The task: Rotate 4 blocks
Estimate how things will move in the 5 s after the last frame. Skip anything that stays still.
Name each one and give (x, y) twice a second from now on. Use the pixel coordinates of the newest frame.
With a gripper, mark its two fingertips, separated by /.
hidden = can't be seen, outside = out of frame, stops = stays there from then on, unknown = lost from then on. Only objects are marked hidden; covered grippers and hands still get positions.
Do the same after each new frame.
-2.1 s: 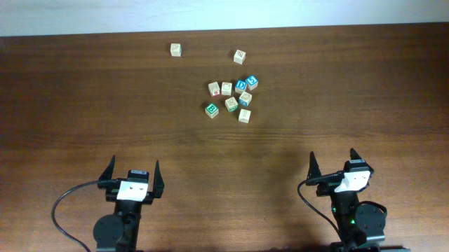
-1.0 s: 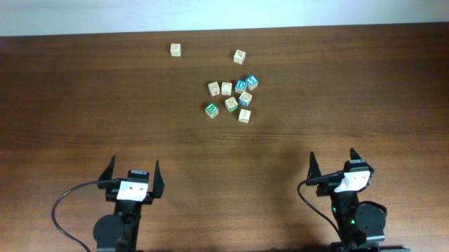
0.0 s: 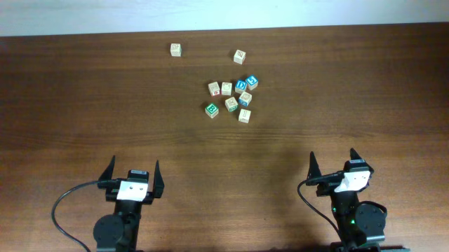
wooden block with letter I and red side: (244, 116) (244, 116) (244, 116) (244, 116) (244, 116) (244, 116) (244, 118) (244, 121) (244, 125) (249, 141) (253, 150)
robot's left gripper: (116, 157)/(155, 161) (116, 157)/(155, 161) (117, 156)/(156, 161) (112, 151)/(153, 155) (110, 111)/(151, 121) (136, 97)/(169, 105) (112, 102)/(147, 92) (109, 110)/(144, 100) stops
robot's right gripper: (313, 153)/(350, 149) (314, 153)/(351, 149) (314, 153)/(351, 149) (320, 148)/(358, 145) (324, 130)/(365, 126) (299, 101)/(333, 98) (250, 94)/(272, 98) (242, 109)/(255, 113) (240, 115)/(249, 117) (247, 144)/(256, 146) (229, 91)/(252, 89)

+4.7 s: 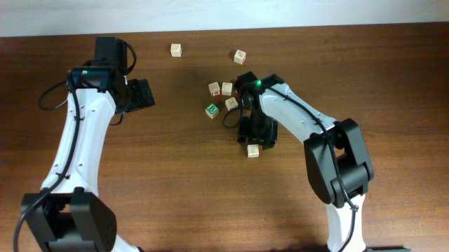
wooden block with blue side: hidden (246, 99) hidden hidden (237, 132) (239, 149) stops
wooden block with green side: (232, 104) (232, 104) (232, 104) (232, 104) (232, 104) hidden hidden hidden (233, 105) (233, 111) (231, 129)
robot's right gripper: (244, 146)/(261, 148) (229, 88)/(248, 78) (239, 98)/(252, 90) (242, 105)/(248, 102) (232, 135)/(240, 134) (235, 152)/(244, 150) (229, 148)/(246, 145) (224, 89)/(240, 85) (227, 109)/(238, 107) (229, 107)/(236, 106) (222, 155)/(228, 154)

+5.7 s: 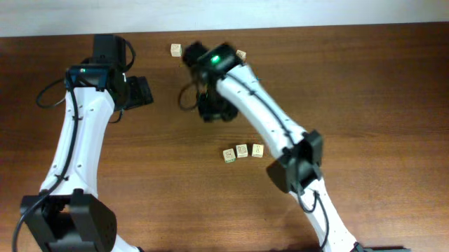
green letter B block: hidden (212, 111) (212, 111) hidden (215, 137) (217, 160) (217, 160) (217, 160) (217, 160) hidden hidden
robot's left gripper: (108, 108)/(143, 97) (110, 79)/(147, 69) (82, 93)/(116, 78) (83, 94)/(117, 79) (83, 94)/(118, 79) (83, 96)/(118, 81) (86, 89)/(120, 74) (112, 98)/(149, 88) (153, 109)/(179, 95) (111, 106)/(134, 86) (111, 107)/(134, 86)
robot's right gripper: (211, 122)/(223, 120) (232, 64)/(249, 66) (199, 97)/(219, 103) (210, 112)/(219, 113) (210, 137)/(218, 137) (211, 161)/(221, 158) (200, 113)/(214, 111) (274, 108)/(291, 106) (237, 166)/(245, 166) (218, 174)/(226, 173) (216, 168)/(222, 168)

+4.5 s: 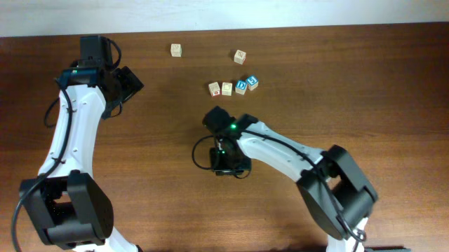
robot's left gripper: (111, 106)/(134, 86) (111, 107)/(134, 86) (111, 110)/(135, 89) (149, 115)/(149, 115) (144, 118)/(144, 118) (146, 120)/(147, 119) (146, 120)/(147, 119) (152, 120)/(153, 119) (151, 120)/(152, 119) (176, 137)/(176, 137) (198, 156)/(198, 156)
robot's right gripper: (218, 174)/(226, 173) (216, 168)/(222, 168) (218, 165)/(223, 164) (238, 151)/(240, 151) (239, 133)/(241, 133) (241, 144)/(243, 143) (239, 146)/(240, 146) (259, 134)/(260, 134) (255, 146)/(255, 146) (281, 139)/(282, 139) (263, 157)/(263, 157)

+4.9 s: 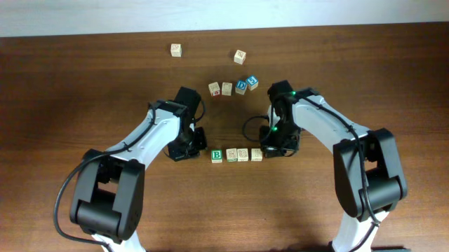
wooden block with letter I and red side: (257, 155) (253, 155) (252, 155) (250, 154) (247, 152) stops
robot's left gripper: (197, 156)/(197, 156) (209, 155)/(209, 155) (215, 153)/(215, 153) (204, 148)/(205, 148) (195, 145)/(196, 144) (193, 143)/(193, 143) (193, 130)/(193, 130) (200, 149)/(200, 149) (207, 150)/(207, 150) stops
robot's right gripper: (266, 156)/(266, 156) (259, 157)/(259, 158) (258, 157)/(258, 157) (257, 157)/(260, 157) (254, 153)/(260, 154) (257, 147)/(264, 148) (266, 138)/(270, 139) (259, 146)/(261, 147) (256, 151)/(258, 152) (252, 154)/(254, 154) (252, 153)/(252, 153)

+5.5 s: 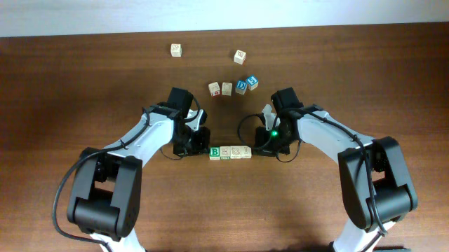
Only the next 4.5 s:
wooden block with letter I and red side: (246, 152) (244, 152) (240, 150) (231, 143) (221, 140) (216, 141) (212, 141) (205, 142) stops
wooden block with blue side: (236, 152) (233, 152) (230, 151) (222, 146) (215, 144) (212, 145) (210, 145) stops
wooden block with green side: (225, 152) (223, 152) (219, 151) (212, 149) (208, 148) stops
green letter B block: (215, 153) (212, 153) (209, 152) (203, 151) (201, 152) (203, 153) (205, 153) stops
robot's left gripper: (209, 152)/(209, 152) (208, 151)/(208, 151) (203, 151)/(203, 151) (199, 151)/(199, 151) (196, 152)/(196, 152) (200, 152)/(200, 152) (172, 134)/(172, 134) (171, 134)/(171, 134) (166, 110)/(166, 110) (142, 75)/(142, 75)
robot's right gripper: (252, 153)/(253, 153) (251, 154)/(251, 154) (245, 151)/(246, 151) (237, 143)/(237, 143) (217, 140)/(217, 140) (210, 142)/(210, 142) (208, 143)/(208, 142) (204, 140)/(209, 139) (207, 120)/(216, 117) (231, 96)/(245, 93)

